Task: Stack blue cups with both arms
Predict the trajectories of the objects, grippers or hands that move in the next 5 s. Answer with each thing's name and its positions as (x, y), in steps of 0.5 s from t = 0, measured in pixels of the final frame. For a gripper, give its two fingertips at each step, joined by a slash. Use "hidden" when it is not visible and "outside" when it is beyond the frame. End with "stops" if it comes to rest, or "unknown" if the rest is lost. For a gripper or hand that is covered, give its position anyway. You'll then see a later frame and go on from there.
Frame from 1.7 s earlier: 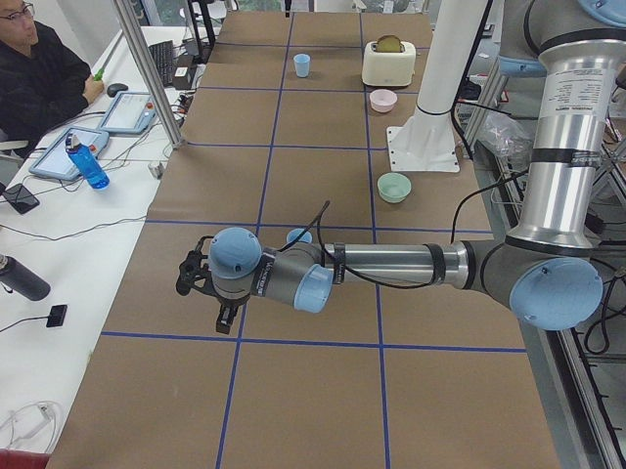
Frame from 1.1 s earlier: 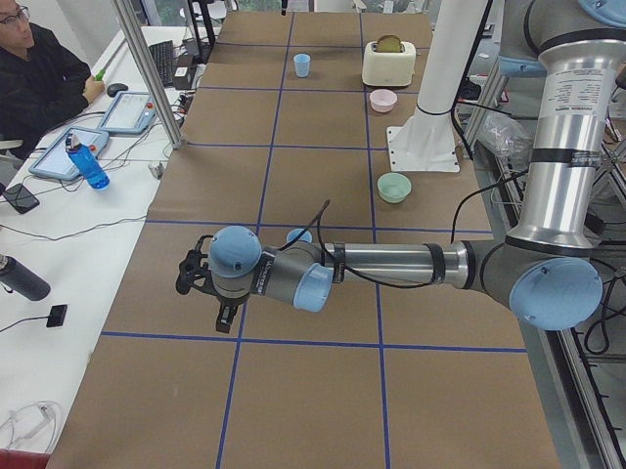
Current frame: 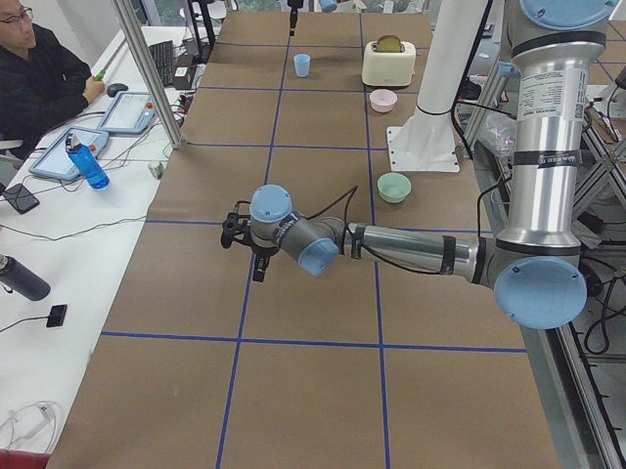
light blue cup: hidden hidden (299, 244) (299, 244) (299, 244) (300, 240) (301, 234) (295, 205) (298, 178) (300, 150) (304, 138)
robot's left gripper: (257, 276)/(264, 247) (282, 266)/(288, 239) (295, 260)/(301, 235) (300, 262)/(306, 238) (299, 263)/(305, 239) (299, 259)/(303, 245) (302, 248)/(302, 248) (294, 214)/(294, 214) (290, 170)/(290, 170) (302, 151)/(302, 150) (313, 138)/(312, 138)
robot's right gripper: (290, 36)/(291, 30) (294, 39)/(295, 33) (294, 39)/(294, 33) (294, 39)/(294, 33) (294, 39)/(294, 33) (293, 39)/(294, 33) (293, 39)/(293, 33) (295, 43)/(295, 37) (295, 49)/(296, 43) (296, 53)/(297, 46) (298, 55)/(299, 48)

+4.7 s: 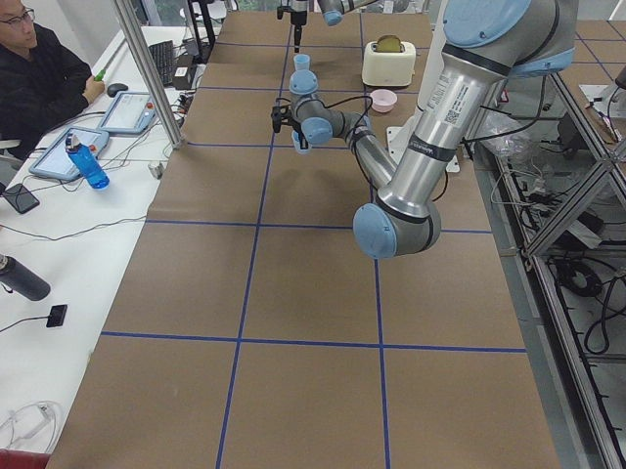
light blue cup: (301, 141) (306, 137) (310, 134) (315, 130) (313, 132) (311, 134) (312, 137) (313, 139) (313, 140) hidden hidden
light blue cup: (302, 65) (302, 65) (302, 65) (302, 65) (293, 59) (285, 53) (282, 50) (279, 46) (279, 46) (280, 62) (287, 79)
robot's left gripper: (306, 145)/(306, 144) (315, 136)/(315, 136) (316, 136)/(316, 135) (318, 136)/(318, 135) (316, 135)/(316, 135) (313, 139)/(313, 139) (315, 142)/(315, 141) (316, 143)/(316, 141) (316, 140)/(316, 124) (282, 162)/(289, 142) (250, 211)/(263, 189)
robot's right gripper: (297, 54)/(297, 47) (299, 57)/(299, 49) (300, 59)/(300, 52) (301, 60)/(301, 58) (297, 57)/(297, 57) (284, 45)/(284, 45) (280, 41)/(280, 41) (279, 40)/(279, 40) (279, 39)/(279, 39) (281, 56)/(281, 55) (291, 81)/(291, 80)

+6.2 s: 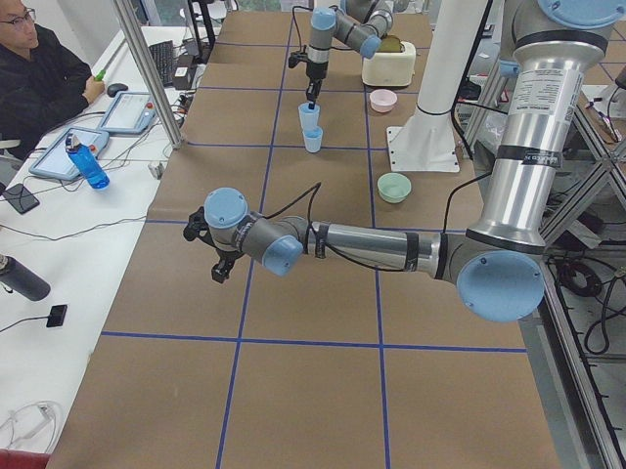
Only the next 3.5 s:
light blue cup: (309, 116) (310, 119) (311, 122) (312, 125) (313, 129) (313, 133) stops
robot's left gripper: (226, 276)/(243, 249) (228, 278)/(244, 251) (228, 279)/(245, 252) (228, 280)/(245, 252) (228, 281)/(245, 253) (226, 286)/(243, 257) (226, 301)/(242, 271) (223, 320)/(239, 288)
robot's right gripper: (313, 109)/(313, 109) (316, 111)/(316, 111) (316, 114)/(316, 114) (314, 116)/(316, 113) (294, 93)/(299, 86) (277, 42)/(278, 34) (277, 17)/(277, 8) (277, 2)/outside

